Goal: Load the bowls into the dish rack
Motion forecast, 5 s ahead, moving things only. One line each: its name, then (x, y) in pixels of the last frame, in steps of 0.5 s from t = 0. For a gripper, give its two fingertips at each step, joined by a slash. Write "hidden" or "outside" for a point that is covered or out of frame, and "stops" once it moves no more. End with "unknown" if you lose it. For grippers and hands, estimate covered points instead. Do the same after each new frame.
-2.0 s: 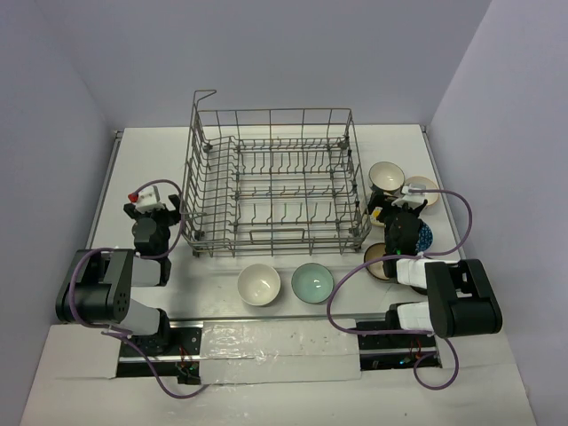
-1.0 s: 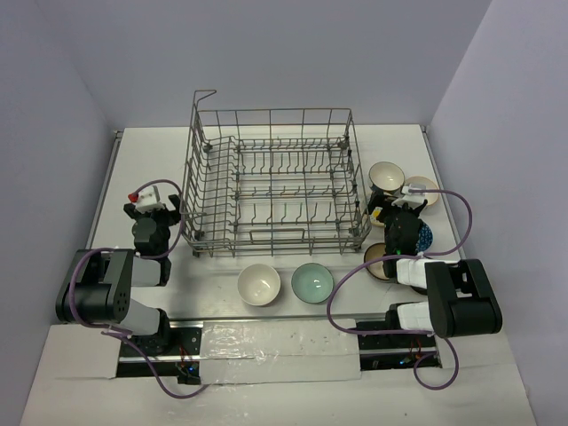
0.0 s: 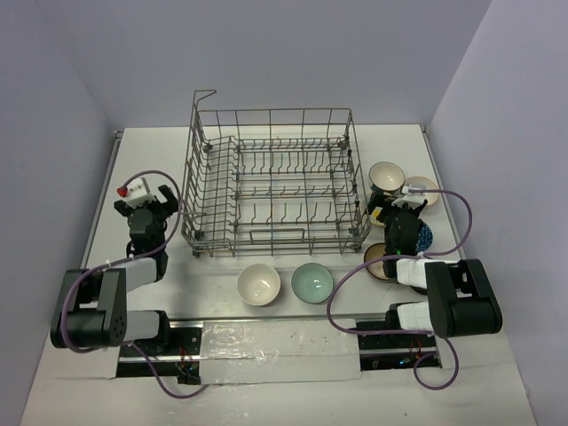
robot's left gripper: (141, 199)/(169, 188) (127, 196)/(156, 183) (124, 179)/(152, 164) (124, 155)/(150, 137) (154, 126)/(180, 113) (165, 126)/(192, 116) (173, 142)/(197, 132) (179, 144)/(203, 135) (197, 147)/(223, 142) (213, 151)/(241, 149) (219, 152)/(250, 153)
robot's right gripper: (373, 192)/(402, 198) (373, 193)/(402, 198) (376, 190)/(405, 198) (382, 183)/(411, 193) (385, 147)/(414, 160) (384, 149)/(413, 163) (417, 147)/(440, 168) (428, 175)/(446, 196) (429, 196)/(442, 214) (424, 205)/(435, 219) (426, 206)/(436, 220)

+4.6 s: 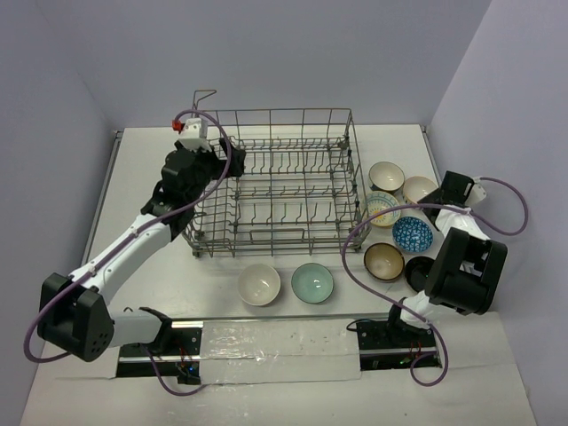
yellow sun-patterned bowl: (382, 209) (382, 209) (382, 209) (382, 209) (382, 209) (381, 209) (379, 206) (376, 202) (376, 203) (378, 202) (383, 193)
robot's left gripper: (215, 151)/(244, 151) (220, 152)/(250, 154) (222, 157)/(253, 159) (222, 157)/(253, 159) (223, 162)/(254, 163) (223, 162)/(254, 163) (224, 163)/(255, 165) (224, 164)/(255, 165) (225, 165)/(256, 166) (225, 166)/(255, 167) (224, 170)/(255, 171)
robot's right gripper: (426, 206)/(436, 220) (426, 205)/(436, 220) (428, 196)/(438, 210) (410, 196)/(420, 205) (400, 197)/(409, 205) (393, 203)/(403, 210) (393, 209)/(397, 211) (393, 207)/(393, 207) (392, 205)/(392, 205) (393, 207)/(393, 207) (400, 199)/(400, 199)

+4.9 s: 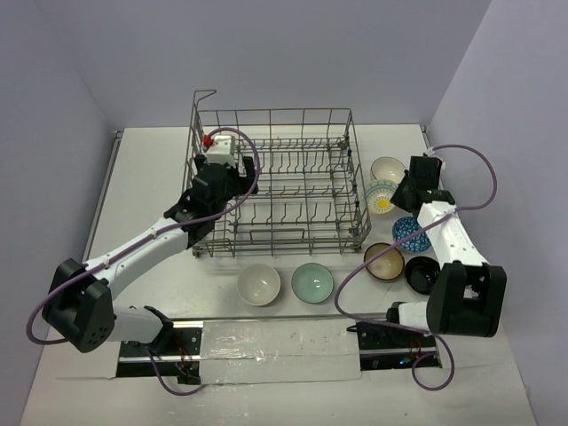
yellow sun-patterned bowl: (382, 197) (384, 179) (386, 160) (353, 157) (323, 163) (312, 168) (308, 171) (308, 173) (308, 173) (304, 167) (301, 167)
robot's left gripper: (224, 169)/(255, 170) (228, 169)/(259, 173) (242, 157)/(272, 169) (263, 154)/(286, 179) (286, 165)/(300, 195) (303, 178)/(310, 208) (307, 184)/(311, 204) (311, 188)/(312, 194) (315, 191)/(316, 194) (309, 183)/(310, 185) (307, 183)/(308, 186)
robot's right gripper: (398, 200)/(398, 200) (406, 192)/(406, 192) (409, 168)/(409, 168) (367, 153)/(367, 153) (341, 161)/(341, 161) (330, 165)/(330, 165) (326, 167)/(326, 167) (324, 168)/(324, 168) (325, 167)/(325, 167) (323, 163)/(323, 163) (320, 164)/(322, 164)

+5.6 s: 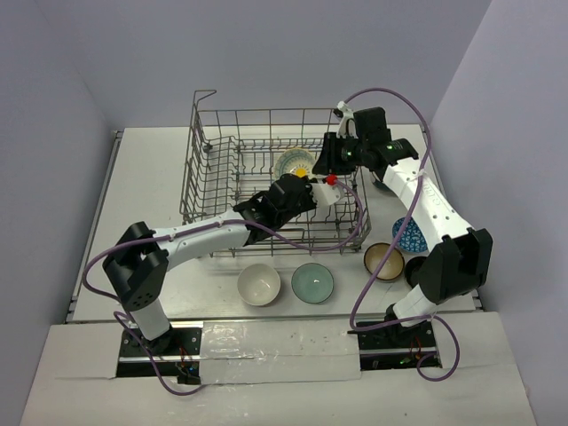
yellow sun-patterned bowl: (296, 169) (290, 167) (288, 168) (289, 164) hidden (312, 134) (325, 139) (332, 127) (339, 127) (340, 130) (338, 134)
robot's left gripper: (305, 185)/(306, 186) (301, 184)/(301, 185) (299, 184)/(300, 186) (301, 183)/(302, 184) (303, 151)/(304, 152) (320, 131)/(321, 131) (328, 132)/(328, 132) (335, 120)/(336, 119) (343, 121)/(343, 121) (343, 122)/(344, 122) (342, 127)/(342, 127)
robot's right gripper: (314, 171)/(322, 171) (311, 174)/(325, 174) (308, 157)/(325, 157) (317, 144)/(335, 144) (338, 142)/(357, 146) (351, 164)/(371, 169) (358, 161)/(379, 167) (356, 163)/(377, 170) (354, 163)/(375, 170) stops

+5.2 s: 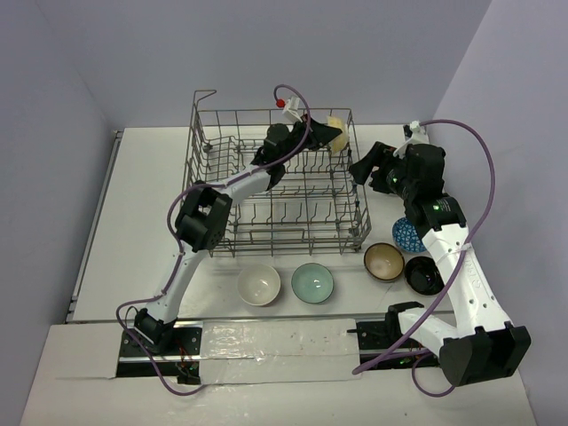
yellow sun-patterned bowl: (337, 135) (336, 138) (332, 144) (330, 148) stops
robot's left gripper: (341, 129)/(342, 129) (339, 132)/(340, 132) (337, 135)/(338, 134) (330, 146)/(341, 141) (329, 146)/(342, 141) (322, 144)/(337, 137) (312, 147)/(330, 140) (294, 133)/(315, 127) (274, 136)/(298, 133) (290, 153)/(315, 157) (291, 155)/(316, 159)
robot's right gripper: (351, 166)/(372, 172) (350, 166)/(371, 172) (350, 166)/(371, 172) (349, 166)/(370, 171) (348, 168)/(369, 173) (347, 169)/(368, 174) (349, 169)/(370, 175) (367, 166)/(390, 175) (399, 196)/(417, 212) (403, 210)/(420, 227) (410, 221)/(427, 239)

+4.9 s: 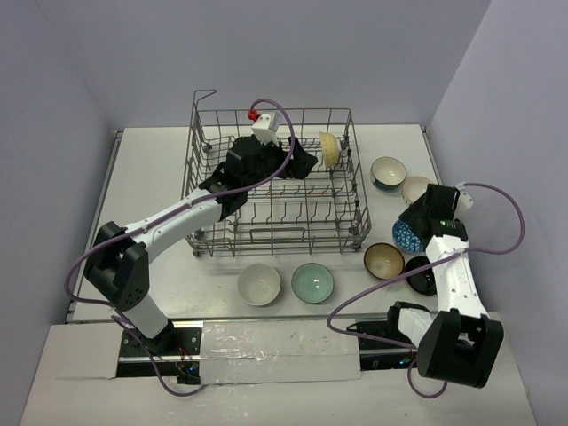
blue patterned bowl: (412, 234) (412, 234) (412, 234) (411, 234) (407, 227) (403, 221) (400, 212) (400, 199) (399, 187) (375, 166) (338, 168)
robot's left gripper: (291, 154)/(316, 158) (291, 156)/(316, 160) (291, 157)/(317, 161) (290, 156)/(316, 161) (288, 155)/(314, 159) (284, 154)/(311, 158) (278, 154)/(305, 158) (275, 154)/(302, 158) (273, 150)/(300, 155) (278, 148)/(303, 165) (289, 146)/(306, 176)
robot's right gripper: (408, 218)/(425, 235) (421, 225)/(436, 244) (422, 234)/(435, 254) (420, 234)/(431, 251) (422, 236)/(424, 239) (419, 229)/(419, 229) (412, 225)/(412, 225) (411, 208)/(411, 208) (418, 198)/(418, 198) (396, 168)/(396, 168) (356, 170)/(356, 170)

